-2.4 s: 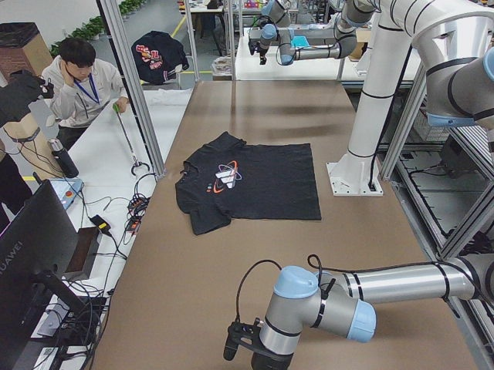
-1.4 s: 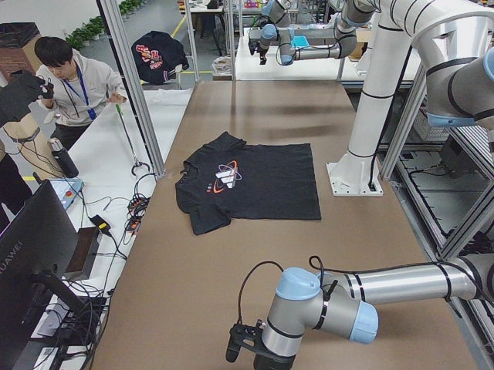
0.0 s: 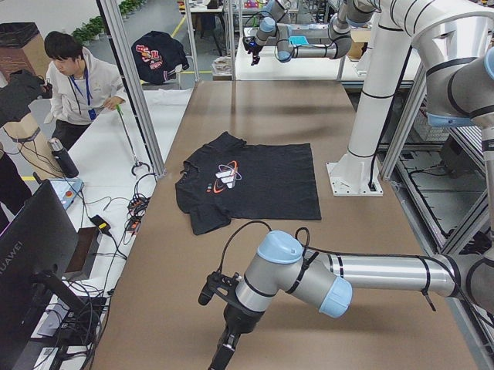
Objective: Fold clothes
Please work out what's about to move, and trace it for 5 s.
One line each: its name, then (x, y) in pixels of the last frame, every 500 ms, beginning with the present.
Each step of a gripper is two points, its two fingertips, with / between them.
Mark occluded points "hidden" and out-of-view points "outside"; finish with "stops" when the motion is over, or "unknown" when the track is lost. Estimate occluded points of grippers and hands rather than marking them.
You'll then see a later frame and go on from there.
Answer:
left gripper: outside (196, 351)/(199, 347) (174, 306)/(177, 301) (169, 270)/(172, 266) (175, 251)/(177, 247) (182, 245)/(184, 240) (188, 239)/(190, 234) (188, 236)/(190, 233) (188, 233)/(190, 231) (189, 228)/(191, 227) (192, 219)/(194, 217)
right gripper: (252, 66)/(255, 64) (249, 67)/(252, 65) (238, 79)/(241, 77) (230, 96)/(233, 95) (226, 109)/(229, 107) (227, 113)/(230, 111) (227, 116)/(230, 115) stops

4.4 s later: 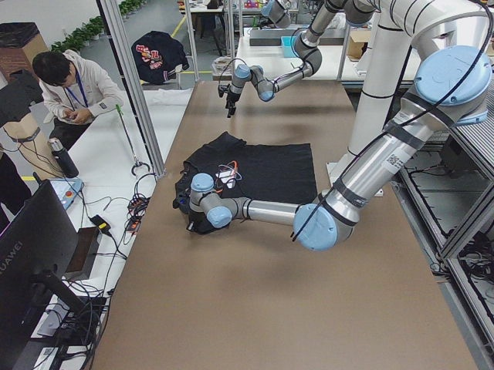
left gripper: (188, 230)/(190, 230) (192, 221)/(193, 220) (202, 207)/(203, 205) (207, 199)/(209, 198) (208, 198)/(210, 196) (209, 196)/(210, 194) (207, 193)/(209, 189) stops
right gripper: (228, 118)/(231, 116) (228, 118)/(231, 117) (228, 119)/(232, 117) (229, 119)/(232, 117) (229, 119)/(232, 118) (229, 120)/(232, 118) (226, 122)/(229, 121) (225, 128)/(228, 127) (225, 133)/(228, 131) stops

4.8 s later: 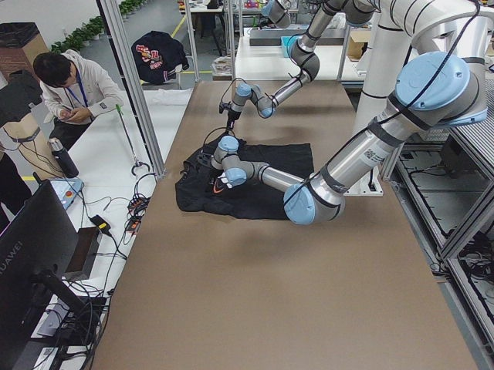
left gripper: (207, 193)/(209, 189) (206, 194)/(209, 190) (206, 196)/(208, 192) (206, 198)/(209, 193) (207, 199)/(209, 195) (207, 200)/(209, 196) (207, 199)/(209, 195) (212, 198)/(214, 194) (225, 199)/(227, 195) (254, 207)/(256, 203) (284, 217)/(286, 213)
right gripper: (227, 133)/(228, 133) (224, 133)/(226, 132) (222, 132)/(224, 132) (220, 138)/(222, 137) (218, 143)/(220, 143) (217, 148)/(219, 147) (218, 150)/(221, 149) (224, 151)/(226, 149) (235, 150)/(238, 148) (259, 148)/(261, 146) (280, 147)/(283, 145)

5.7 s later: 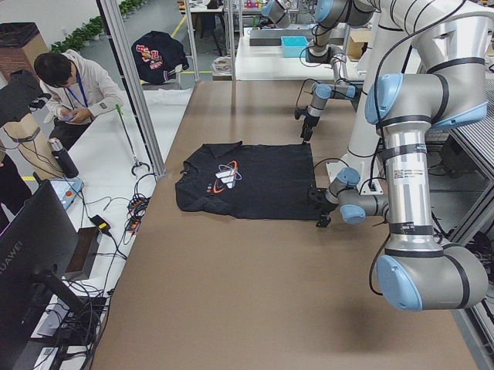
left gripper: (320, 228)/(322, 224) (321, 226)/(323, 221) (322, 223)/(323, 219) (322, 221)/(324, 218) (323, 220)/(324, 218) (323, 220)/(324, 218) (323, 220)/(324, 218) (323, 220)/(324, 218) (323, 218)/(324, 216) (322, 215)/(323, 213) (316, 200)/(317, 198)

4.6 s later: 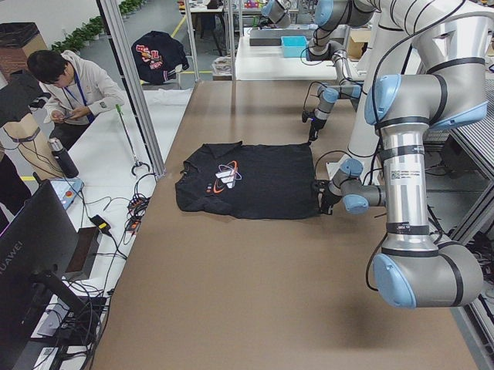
black printed T-shirt: (248, 181) (247, 179) (254, 177) (267, 176) (280, 174) (282, 178) (275, 179) (270, 180) (268, 182) (265, 183) (264, 183)
left gripper: (322, 214)/(323, 213) (314, 196)/(316, 194) (320, 182)/(322, 181) (336, 173)/(337, 171) (351, 163)/(353, 161) (342, 164)/(343, 162) (310, 167)/(312, 165) (287, 174)/(288, 172) (268, 183)/(269, 181) (249, 192)/(251, 191) (245, 200)/(247, 199)
right gripper: (308, 145)/(310, 144) (300, 135)/(301, 134) (304, 127)/(306, 126) (317, 120)/(319, 120) (330, 114)/(332, 113) (327, 114)/(329, 113) (309, 113)/(310, 112) (293, 115)/(295, 114) (280, 119)/(281, 118) (266, 123)/(268, 123) (260, 131)/(261, 131)

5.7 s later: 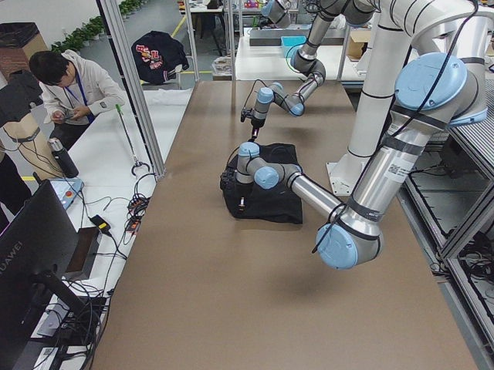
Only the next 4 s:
black printed T-shirt: (262, 183) (262, 183) (262, 183) (262, 183) (262, 183) (262, 183) (258, 183) (250, 183) (242, 182)
left gripper: (240, 211)/(242, 210) (251, 212)/(253, 209) (262, 212)/(264, 208) (280, 220)/(281, 216) (295, 227)/(296, 223) (298, 224)/(299, 222) (280, 220)/(282, 219) (248, 216)/(249, 214) (215, 211)/(216, 209)

